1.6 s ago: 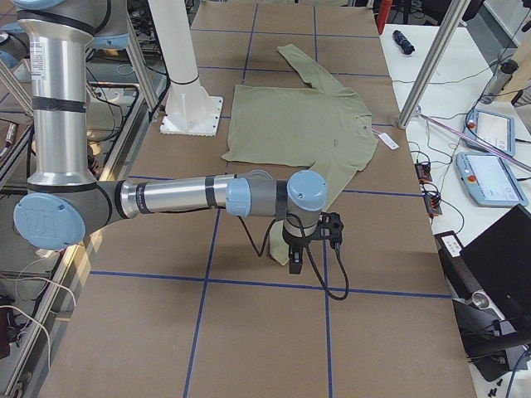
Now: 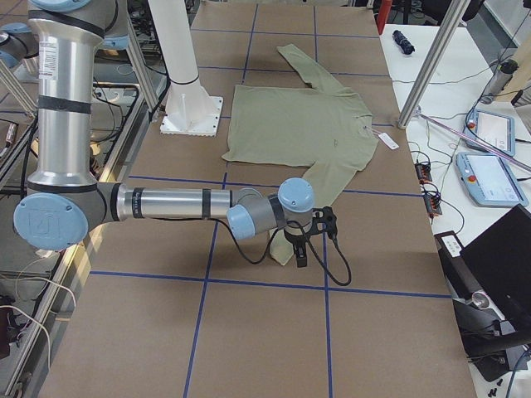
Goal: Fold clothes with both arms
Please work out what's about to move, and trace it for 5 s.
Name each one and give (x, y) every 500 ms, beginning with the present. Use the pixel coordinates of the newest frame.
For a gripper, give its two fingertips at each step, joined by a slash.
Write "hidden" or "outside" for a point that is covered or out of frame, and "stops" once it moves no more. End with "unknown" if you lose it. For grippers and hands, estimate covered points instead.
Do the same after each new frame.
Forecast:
robot's right gripper: (295, 236)/(300, 262) (282, 238)/(286, 262) (278, 241)/(281, 264) (277, 245)/(279, 267) (276, 251)/(278, 261) (280, 245)/(280, 248) (291, 223)/(291, 224) (327, 168)/(327, 169) (339, 107)/(340, 108) (315, 81)/(316, 81) (306, 88)/(306, 89)

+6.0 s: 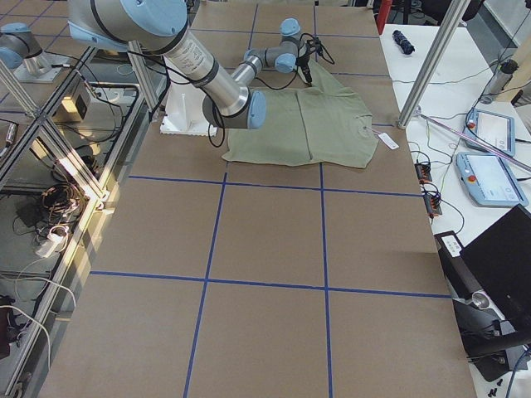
robot's left gripper: (321, 1)/(316, 7) (318, 8)/(316, 14) (303, 25)/(302, 30) (286, 38)/(288, 43) (285, 41)/(288, 48) (285, 42)/(288, 50) (286, 43)/(289, 51) (286, 45)/(289, 51) (287, 48)/(288, 50) (287, 49)/(287, 50) (300, 55)/(300, 55)
robot's right gripper: (306, 71)/(310, 82) (305, 76)/(308, 89) (308, 96)/(308, 109) (304, 124)/(305, 139) (302, 143)/(304, 159) (302, 148)/(305, 165) (302, 148)/(305, 164) (302, 146)/(304, 163) (302, 146)/(305, 163) (302, 148)/(305, 165) (295, 159)/(297, 177)

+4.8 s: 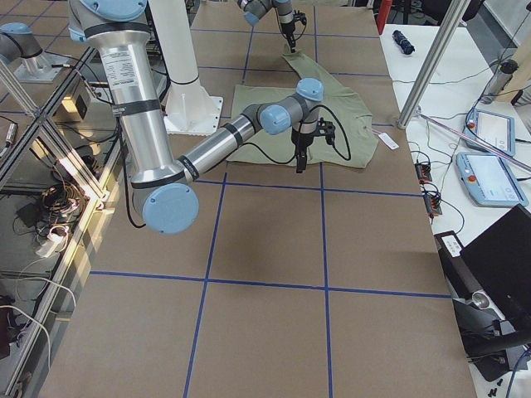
robot's left gripper: (293, 53)/(293, 54) (318, 55)/(318, 55) (337, 61)/(338, 61) (319, 90)/(319, 90) (314, 109)/(314, 110) (304, 125)/(304, 125) (298, 127)/(304, 132) (302, 111)/(307, 118) (295, 80)/(296, 87) (291, 67)/(291, 74) (290, 66)/(290, 73)
robot's right gripper: (297, 155)/(299, 172) (293, 174)/(294, 193) (292, 190)/(292, 210) (293, 192)/(293, 212) (293, 192)/(293, 213) (297, 190)/(297, 211) (300, 186)/(301, 206) (299, 175)/(299, 195) (280, 151)/(278, 170) (259, 147)/(254, 165) (243, 146)/(238, 163)

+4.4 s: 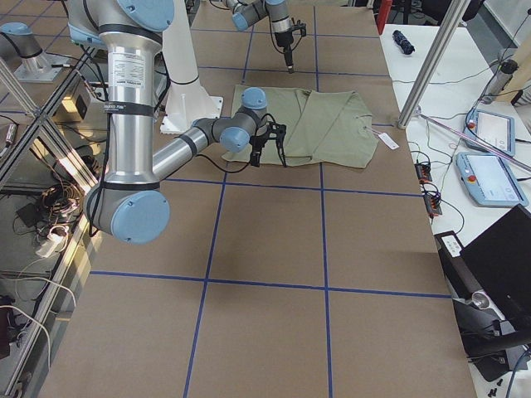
robot's left gripper: (291, 68)/(292, 74) (290, 66)/(290, 73) (290, 66)/(290, 73) (290, 66)/(290, 73) (290, 66)/(290, 73) (290, 66)/(290, 73) (290, 66)/(290, 73) (290, 66)/(290, 73) (287, 67)/(287, 74) (262, 77)/(264, 84) (242, 81)/(245, 89)
robot's right gripper: (262, 148)/(257, 166) (244, 146)/(240, 163) (236, 146)/(232, 162) (233, 149)/(230, 163) (232, 153)/(229, 163) (230, 153)/(228, 165) (229, 154)/(226, 164) (228, 158)/(227, 159) (229, 153)/(229, 153) (233, 145)/(232, 146) (235, 143)/(234, 144)

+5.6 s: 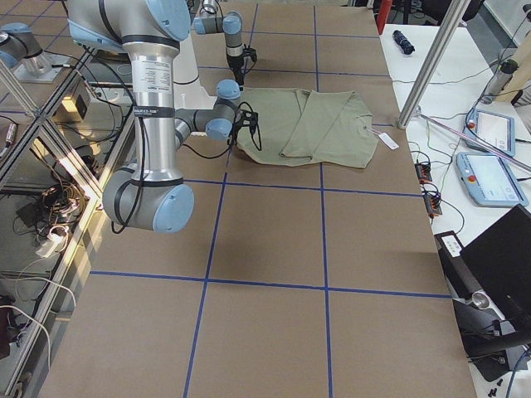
olive green long-sleeved shirt: (304, 126) (304, 126) (304, 126) (304, 126) (301, 125) (297, 123) (291, 121) (291, 121) (300, 122) (309, 123) (314, 123)
robot's left gripper: (238, 84)/(241, 92) (238, 86)/(241, 93) (239, 88)/(240, 93) (239, 90)/(240, 91) (238, 85)/(239, 85) (232, 76)/(233, 76) (221, 71)/(221, 71) (231, 66)/(231, 66) (256, 58)/(256, 58) (285, 59)/(286, 59) (306, 67)/(306, 67)
robot's right gripper: (235, 143)/(235, 144) (235, 144)/(235, 145) (235, 143)/(235, 144) (235, 142)/(235, 143) (235, 139)/(235, 140) (228, 136)/(228, 137) (216, 128)/(216, 129) (226, 128)/(225, 129) (262, 127)/(262, 128) (303, 126)/(303, 128) (330, 136)/(330, 137)

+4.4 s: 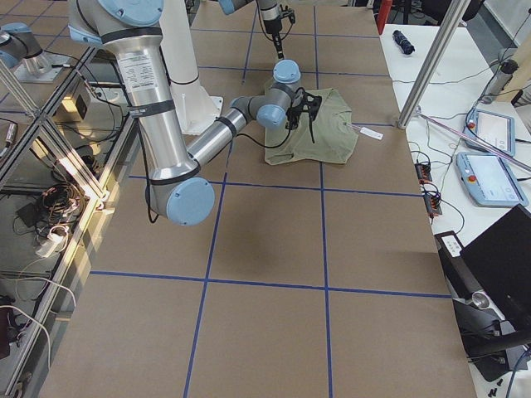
robot's left gripper: (281, 58)/(281, 59) (303, 65)/(303, 65) (320, 72)/(320, 72) (330, 78)/(331, 78) (332, 80)/(333, 80) (334, 79)/(334, 79) (334, 79)/(335, 79) (333, 77)/(336, 81) (331, 73)/(336, 80) (329, 69)/(334, 77) (328, 70)/(333, 77)
robot's right gripper: (297, 126)/(297, 127) (326, 135)/(326, 136) (344, 140)/(343, 141) (346, 142)/(345, 143) (348, 146)/(348, 147) (347, 145)/(347, 145) (346, 143)/(346, 144) (346, 143)/(345, 147) (344, 136)/(339, 153) (306, 144)/(301, 162) (289, 151)/(285, 167)

